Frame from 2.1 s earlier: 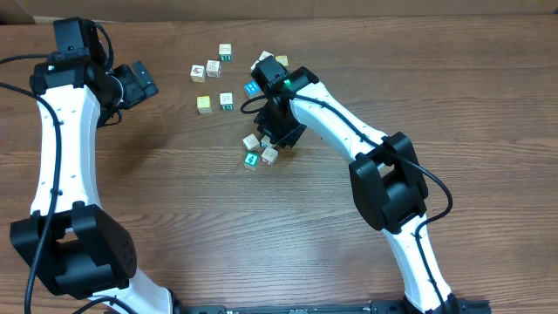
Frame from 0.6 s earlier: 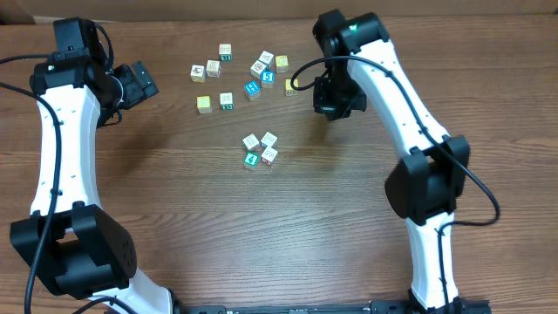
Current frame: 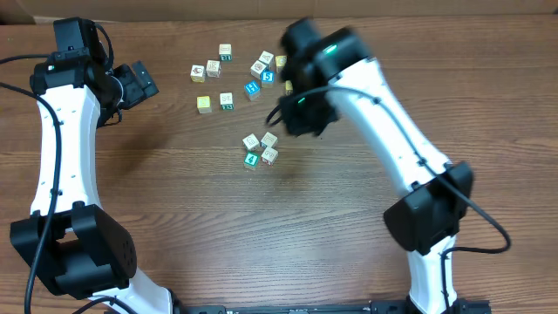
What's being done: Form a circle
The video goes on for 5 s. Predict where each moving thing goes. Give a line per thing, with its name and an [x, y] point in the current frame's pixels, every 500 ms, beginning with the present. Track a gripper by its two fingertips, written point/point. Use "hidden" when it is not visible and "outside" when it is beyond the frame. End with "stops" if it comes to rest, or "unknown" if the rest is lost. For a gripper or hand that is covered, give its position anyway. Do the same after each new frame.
robot's right gripper: [292, 135]/[292, 135] [242, 175]/[242, 175] [232, 176]/[232, 176] [241, 171]/[241, 171] [246, 170]/[246, 170] [246, 168]/[246, 168] [246, 168]/[246, 168] [247, 149]/[249, 148] [323, 114]/[332, 114] [323, 108]/[362, 111] [323, 108]/[362, 111]

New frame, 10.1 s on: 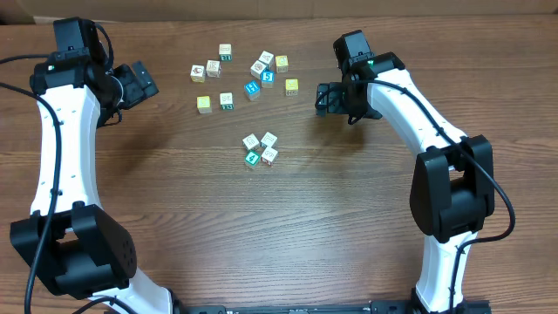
robot's left gripper: [114, 112]/[151, 88] [114, 112]/[151, 88] [114, 112]/[151, 88] [88, 101]/[129, 75] [90, 72]/[134, 48] [131, 72]/[173, 59] [136, 129]/[176, 116] [133, 166]/[171, 151] [134, 184]/[172, 169] [135, 197]/[173, 181] [130, 195]/[170, 181]

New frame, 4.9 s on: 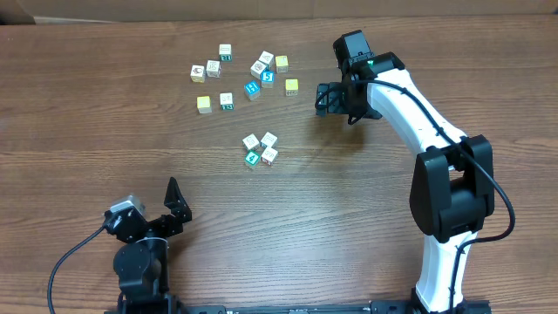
robot's right gripper: [323, 109]/[362, 111] [323, 109]/[362, 111] [323, 108]/[362, 111] [323, 109]/[362, 111] [323, 109]/[362, 111] [323, 108]/[362, 111] [323, 109]/[362, 111] [323, 109]/[362, 111] [323, 109]/[362, 110] [324, 106]/[363, 107] [303, 86]/[344, 78]

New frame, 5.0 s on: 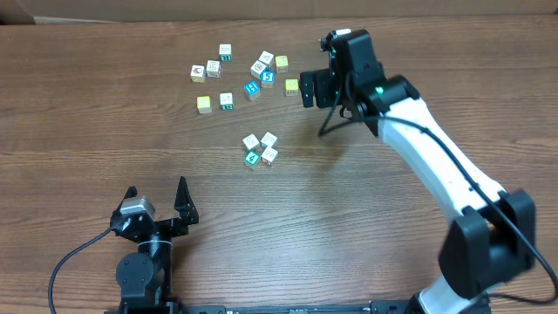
robot's right gripper: [303, 86]/[344, 78] [308, 137]/[344, 124] [342, 161]/[379, 153] [349, 164]/[387, 157] [351, 167]/[388, 159] [357, 180]/[394, 172] [368, 190]/[404, 184] [369, 191]/[406, 184] [371, 190]/[409, 183] [375, 190]/[414, 181] [378, 186]/[419, 175]

